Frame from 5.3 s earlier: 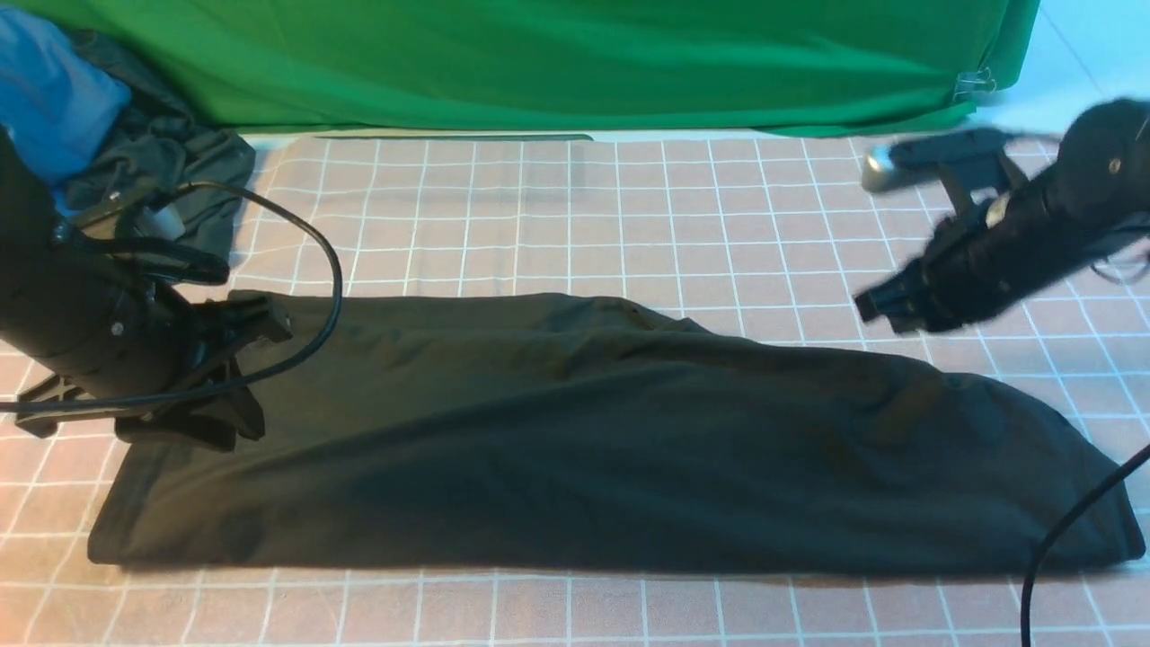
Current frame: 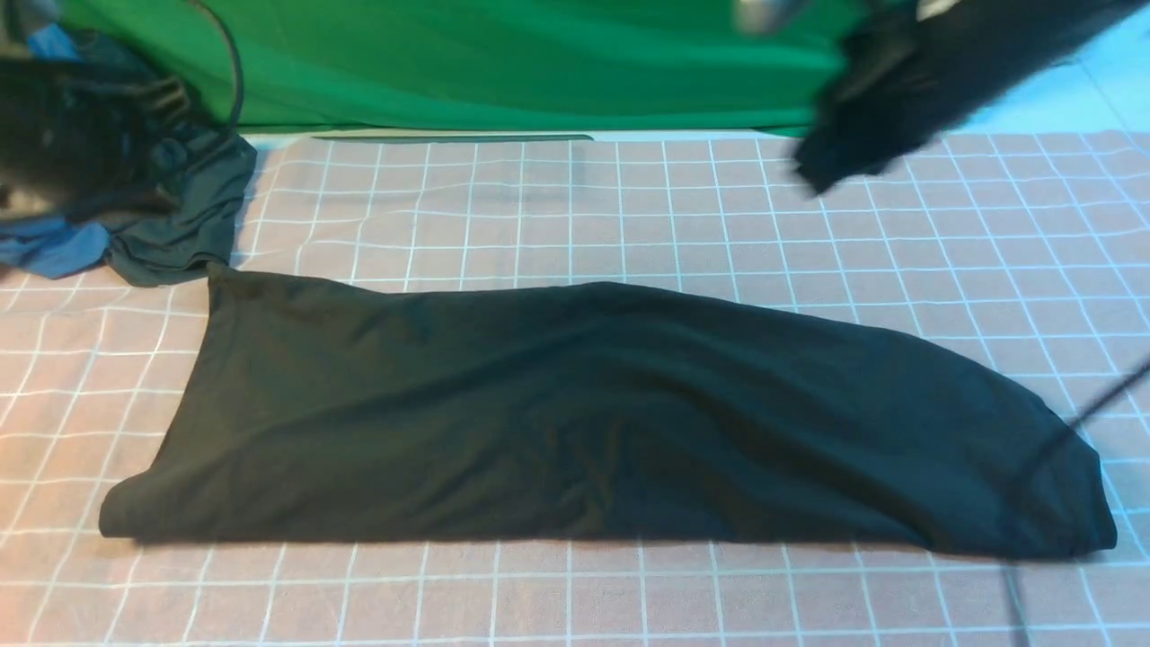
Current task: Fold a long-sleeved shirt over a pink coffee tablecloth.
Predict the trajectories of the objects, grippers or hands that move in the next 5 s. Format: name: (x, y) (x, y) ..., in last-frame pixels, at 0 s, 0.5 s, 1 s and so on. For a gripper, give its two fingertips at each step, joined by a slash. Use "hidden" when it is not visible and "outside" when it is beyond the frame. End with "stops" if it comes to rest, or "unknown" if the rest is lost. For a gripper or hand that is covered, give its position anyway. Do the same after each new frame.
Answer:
robot's left gripper: (162, 199)/(168, 196) (308, 390)/(310, 389) (381, 453)/(383, 452) (371, 496)/(373, 495) (261, 522)/(263, 521) (181, 538)/(183, 537) (202, 526)/(204, 526) (165, 555)/(167, 554) (199, 547)/(201, 546) (173, 500)/(175, 499) (147, 460)/(149, 459)
robot's right gripper: (820, 159)/(824, 155) (893, 284)/(897, 283) (773, 408)/(777, 406) (906, 464)/(911, 462) (862, 400)/(868, 397) (881, 432)/(890, 427) (1054, 444)/(1095, 439) (1016, 502)/(1118, 506) (1047, 508)/(1073, 507) outside (1060, 243)/(1075, 241)

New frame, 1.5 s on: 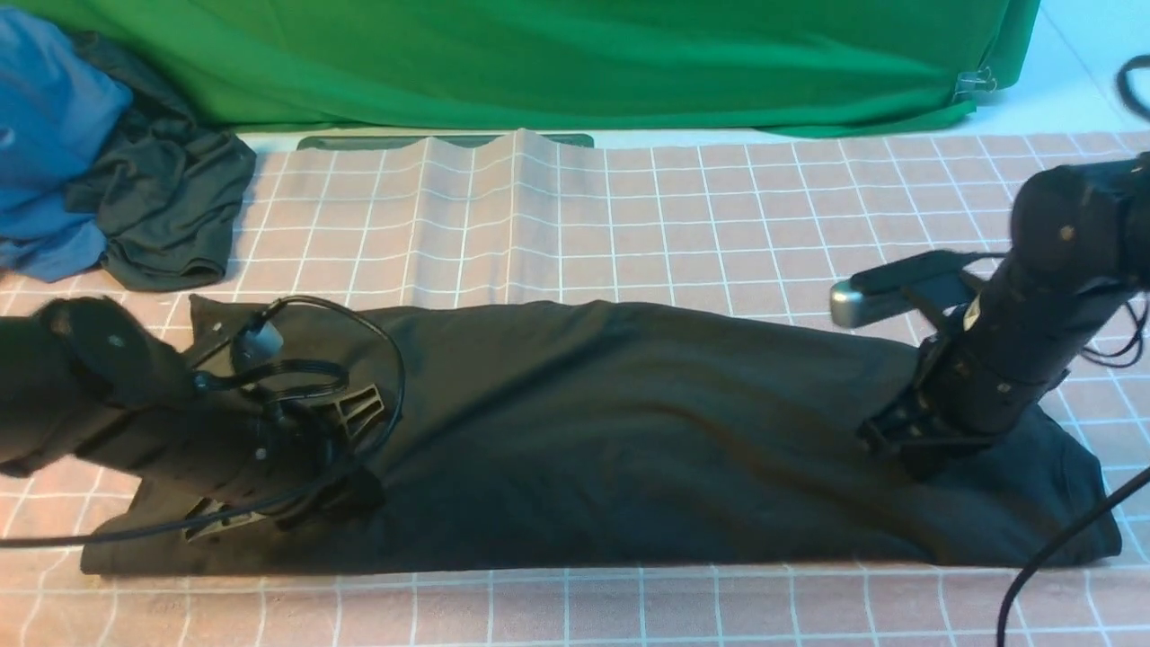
dark long-sleeved shirt: (586, 442) (586, 442) (586, 442) (586, 442) (586, 442) (586, 442) (607, 431) (591, 420) (524, 412) (471, 421) (449, 432)
robot's left gripper: (371, 496)/(373, 495) (261, 522)/(263, 521) (181, 538)/(183, 537) (202, 526)/(204, 526) (165, 555)/(167, 554) (199, 547)/(201, 546) (173, 500)/(175, 499) (147, 460)/(149, 459) (116, 348)/(119, 347) (5, 266)/(8, 265) outside
robot's right gripper: (906, 464)/(911, 462) (862, 400)/(868, 397) (881, 432)/(890, 427) (1054, 444)/(1095, 439) (1016, 502)/(1118, 506) (1047, 508)/(1073, 507) outside (1060, 243)/(1075, 241) (690, 150)/(704, 148) (360, 239)/(375, 237) (224, 347)/(239, 344)

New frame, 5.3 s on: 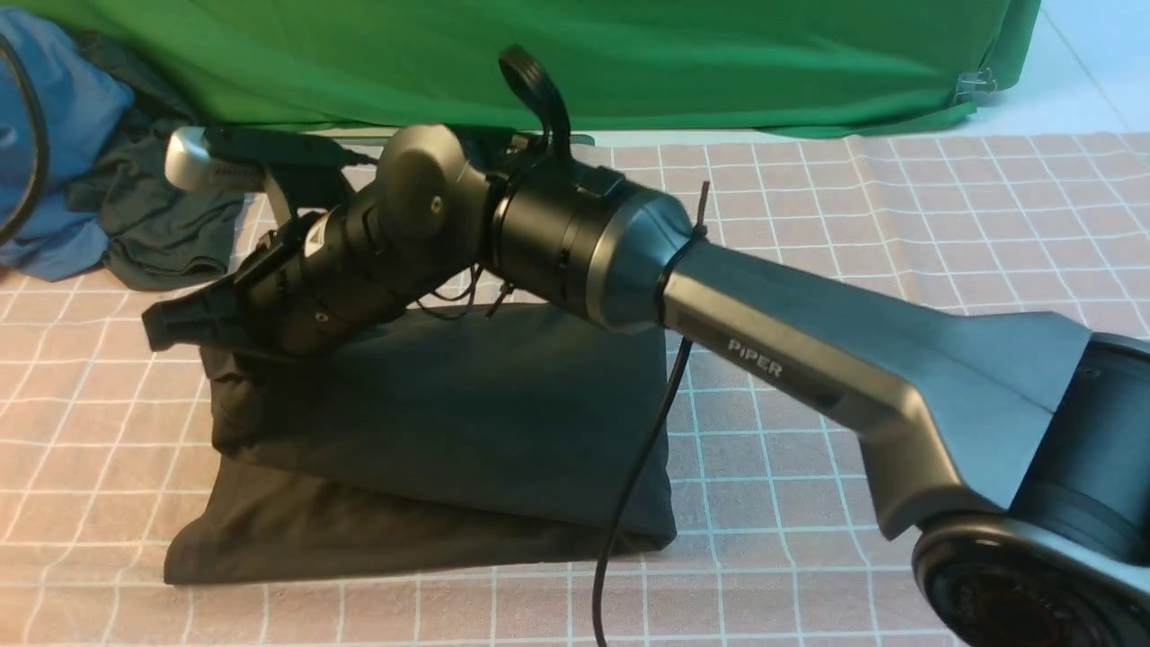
dark long-sleeved shirt: (437, 439) (435, 437) (435, 437) (435, 437) (435, 437) (435, 437) (437, 436) (450, 434) (493, 429) (574, 419) (582, 417)
robot's left gripper: outside outside (188, 361)/(191, 360) (245, 396)/(247, 395) (230, 407)/(232, 406) (138, 458)/(140, 457) (115, 474)/(117, 473) (83, 475)/(86, 475) (85, 478)/(87, 477) (83, 454)/(86, 454) (73, 497)/(75, 497)
robot's right gripper: (197, 342)/(214, 340) (214, 346)/(268, 329) outside outside (1096, 152)/(1103, 151) (776, 308)/(796, 304) (631, 342)/(698, 347) (602, 386)/(640, 386) (685, 355)/(698, 355) (756, 351)/(785, 349) (994, 47)/(1001, 45)

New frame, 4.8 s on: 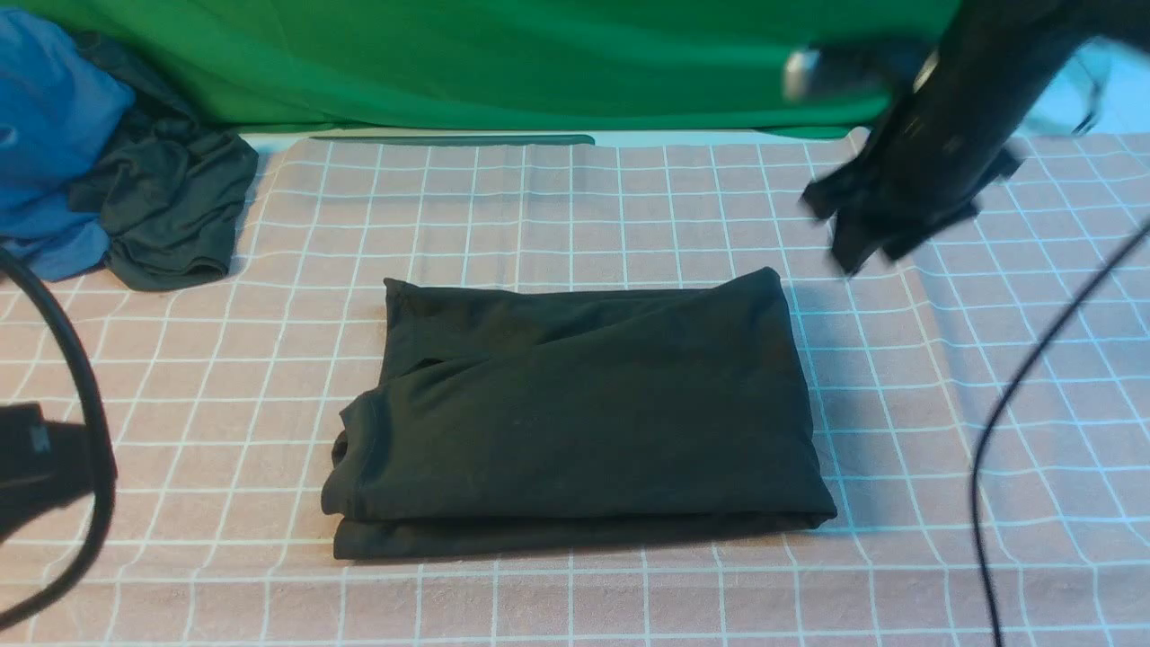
robot's left gripper: (80, 457)/(83, 456) (31, 525)/(34, 524) outside outside outside (27, 506)/(29, 506) (60, 555)/(62, 555) stops
robot's right gripper: (832, 265)/(879, 254) outside outside outside outside outside outside outside outside outside outside

